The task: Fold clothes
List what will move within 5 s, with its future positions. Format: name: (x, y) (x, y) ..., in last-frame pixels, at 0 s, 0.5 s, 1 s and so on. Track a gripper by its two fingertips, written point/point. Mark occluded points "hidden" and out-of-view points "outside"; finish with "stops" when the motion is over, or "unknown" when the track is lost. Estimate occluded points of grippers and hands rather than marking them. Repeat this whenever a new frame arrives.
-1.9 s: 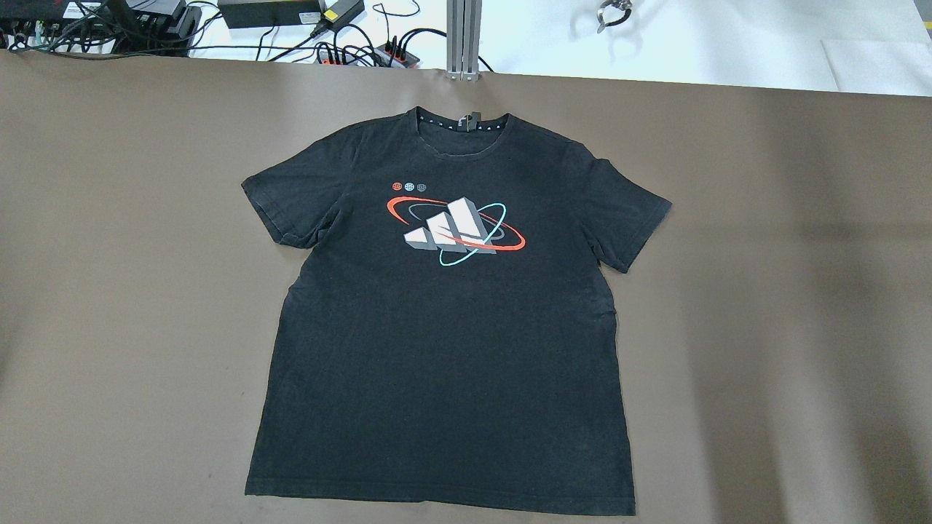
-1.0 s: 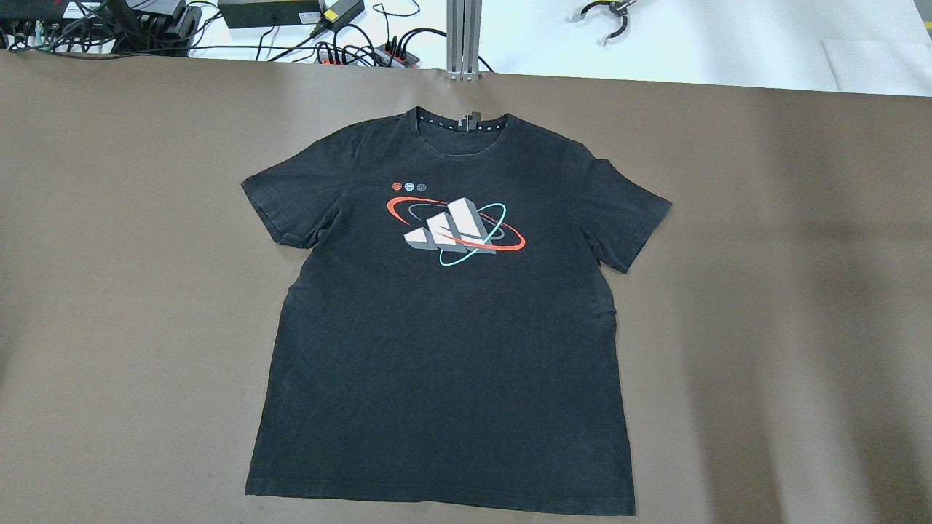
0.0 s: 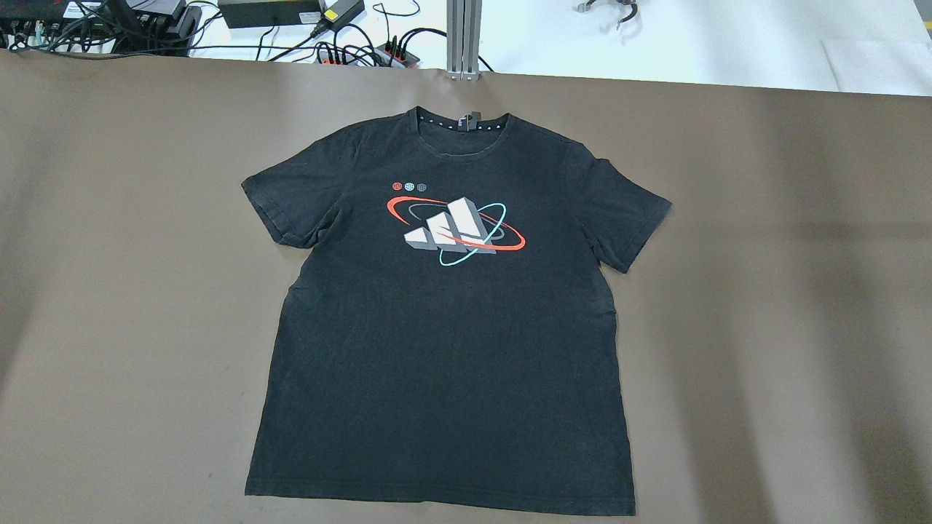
robot's left gripper: outside outside/(23, 116) (169, 136)/(202, 145) (247, 158)/(276, 166) (247, 172)/(275, 180) (246, 179)/(266, 186) (257, 181)/(258, 182) (281, 164)/(282, 164) (347, 155)/(348, 155) (420, 191)/(421, 191) (426, 200)/(429, 200)
robot's right gripper: outside (906, 196)/outside (735, 212)/(788, 210) (712, 219)/(764, 217) (707, 223)/(759, 221) (703, 227)/(755, 224) stops

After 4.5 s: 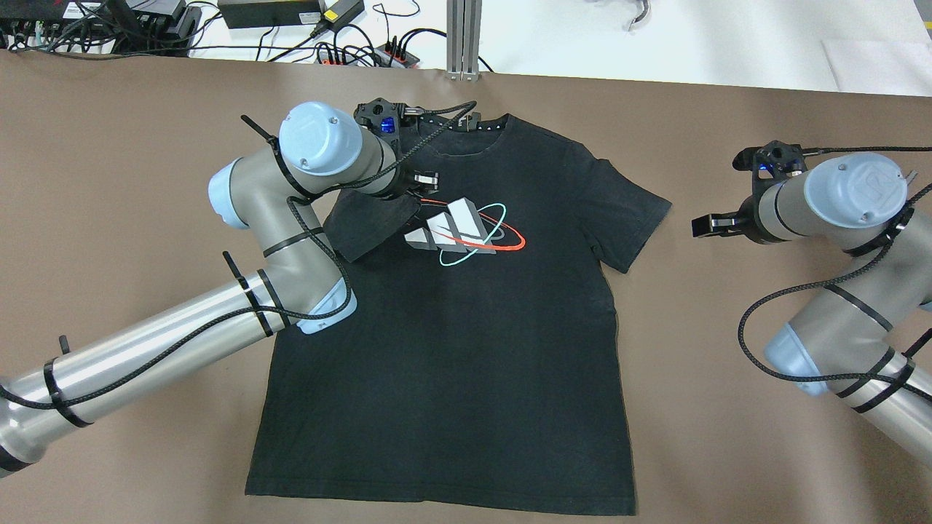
robot's left gripper: (422, 192)/(423, 192) (426, 200)/(429, 200) (418, 194)/(441, 194) (414, 198)/(449, 198) (414, 199)/(448, 199) (415, 204)/(449, 204) (416, 205)/(450, 206) (415, 206)/(449, 206) (415, 206)/(449, 206) (414, 196)/(448, 197) (376, 175)/(409, 177)
robot's right gripper: (700, 230)/(752, 228) (699, 232)/(750, 229) (685, 225)/(732, 222) (657, 202)/(699, 206) (650, 200)/(690, 207) (654, 199)/(692, 205) (656, 199)/(687, 204) (651, 204)/(676, 208) (660, 205)/(662, 205) (642, 188)/(644, 189) (575, 156)/(577, 156)

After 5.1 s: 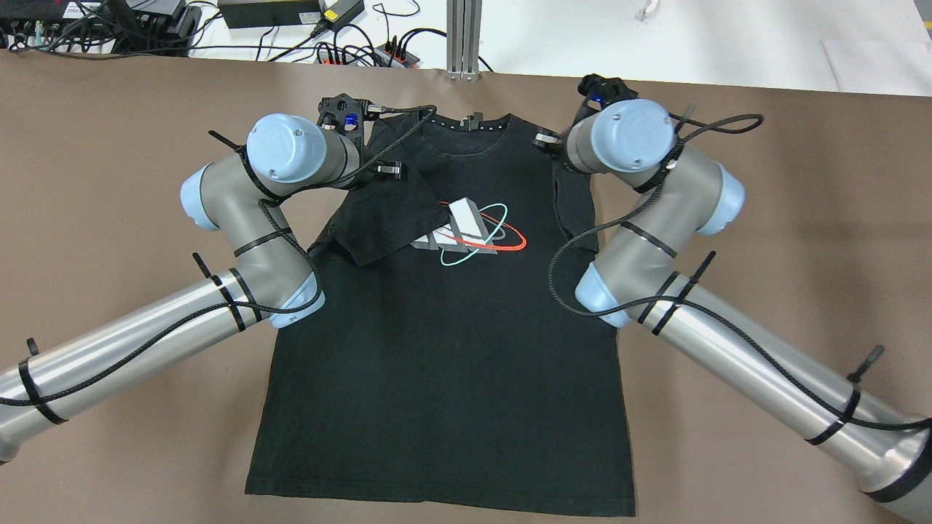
robot's left gripper: (367, 173)/(401, 175) (359, 172)/(392, 175) (360, 172)/(394, 175) (373, 170)/(408, 171) (371, 201)/(407, 195) (342, 282)/(377, 270) (306, 368)/(340, 352) (257, 448)/(293, 433) (232, 480)/(270, 468) (237, 484)/(272, 473) (248, 483)/(270, 477)
robot's right gripper: (556, 154)/(557, 155) (509, 178)/(510, 179) (497, 187)/(513, 193) (483, 188)/(530, 199) (491, 236)/(540, 247) (501, 312)/(549, 332) (520, 379)/(568, 401) (539, 429)/(586, 450) (560, 448)/(606, 467) stops

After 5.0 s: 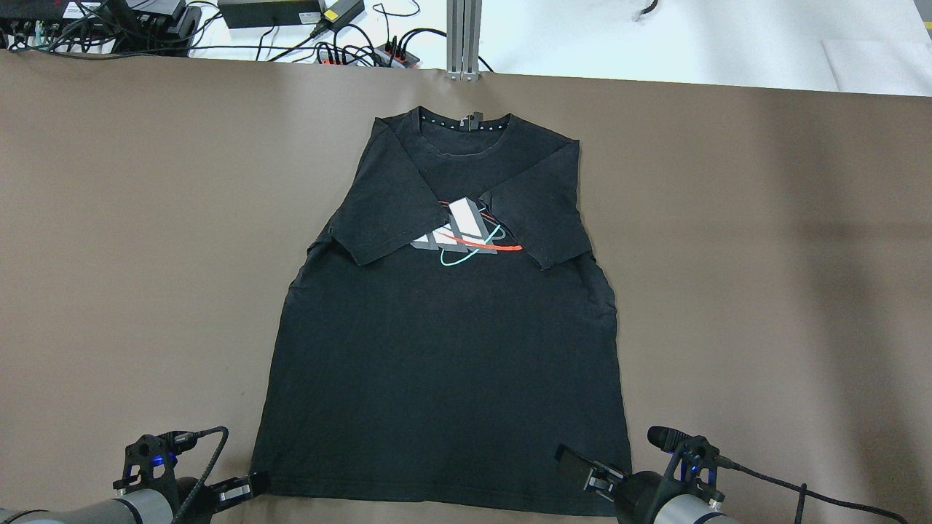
black printed t-shirt: (450, 329) (450, 329) (450, 329) (450, 329) (450, 329) (450, 329) (450, 329) (452, 328) (454, 315) (460, 293) (449, 332)
robot's left gripper: (248, 483)/(270, 477) (252, 483)/(267, 478) (263, 482)/(264, 481) (266, 482)/(267, 482) (266, 482)/(267, 482) (265, 482)/(267, 482) (266, 481)/(268, 481) (275, 471)/(277, 470) (280, 402)/(282, 402) (311, 314)/(313, 314) (299, 334)/(301, 334)
robot's right gripper: (559, 449)/(605, 467) (561, 450)/(607, 468) (586, 460)/(632, 476) (598, 485)/(639, 499) (601, 500)/(629, 509) (611, 501)/(631, 507) (619, 503)/(621, 504) (607, 495)/(609, 495) (611, 427)/(613, 428) (610, 358)/(611, 358) (585, 401)/(587, 402)

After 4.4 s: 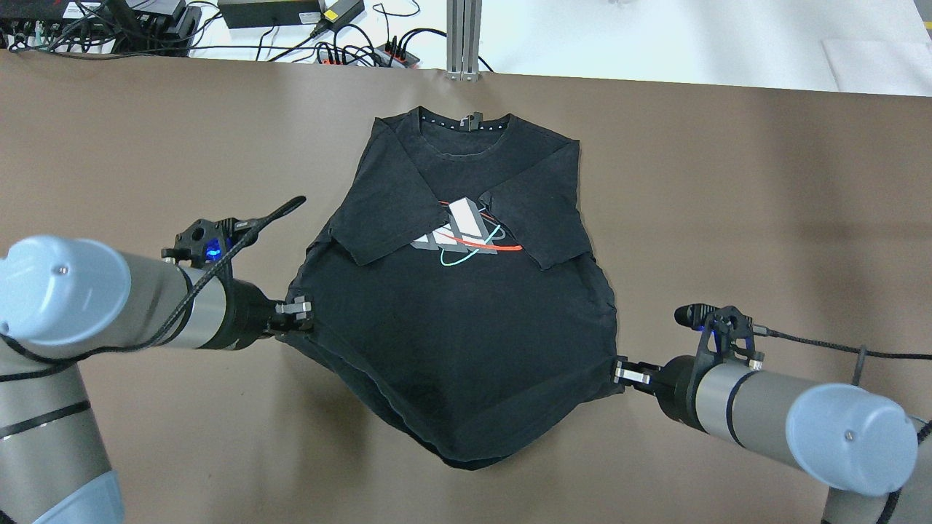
black printed t-shirt: (462, 285) (451, 324) (441, 363) (439, 368) (442, 350) (446, 333) (443, 314) (435, 296) (431, 288) stops
robot's left gripper: (308, 329)/(310, 328) (306, 314)/(308, 313) (254, 489)/(256, 489) outside (283, 375)/(285, 375) (267, 271)/(269, 271) (272, 203)/(274, 203) (289, 164)/(290, 163) (300, 162)/(302, 161) (293, 163)/(306, 162) (232, 193)/(268, 193)
robot's right gripper: (614, 368)/(616, 369) (590, 376)/(592, 377) outside outside (617, 456)/(619, 457) (646, 337)/(648, 337) (627, 287)/(629, 287) (619, 255)/(622, 255) (612, 251)/(614, 252) (595, 248)/(621, 253) (585, 246)/(633, 253)

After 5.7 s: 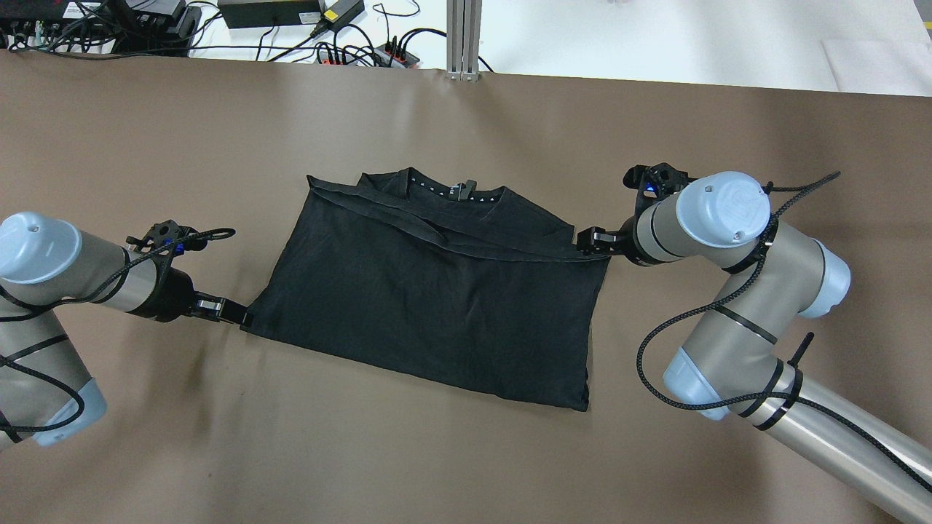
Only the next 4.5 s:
black printed t-shirt: (431, 288) (431, 288) (431, 288) (431, 287) (427, 275) (419, 253) (417, 238) (415, 225) stops
robot's left gripper: (225, 315)/(253, 320) (235, 327)/(261, 333) (245, 332)/(263, 336) (258, 327)/(259, 328) (244, 268)/(245, 268) (277, 172)/(278, 172) (324, 120)/(325, 121) (299, 93)/(302, 93) (265, 83)/(296, 91) (262, 92)/(293, 100)
robot's right gripper: (586, 249)/(635, 256) (587, 250)/(635, 257) (585, 253)/(634, 259) (586, 254)/(635, 261) (586, 255)/(635, 261) (586, 255)/(635, 262) (586, 256)/(634, 262) (583, 257)/(632, 263) (567, 258)/(614, 270) (532, 257)/(570, 283)

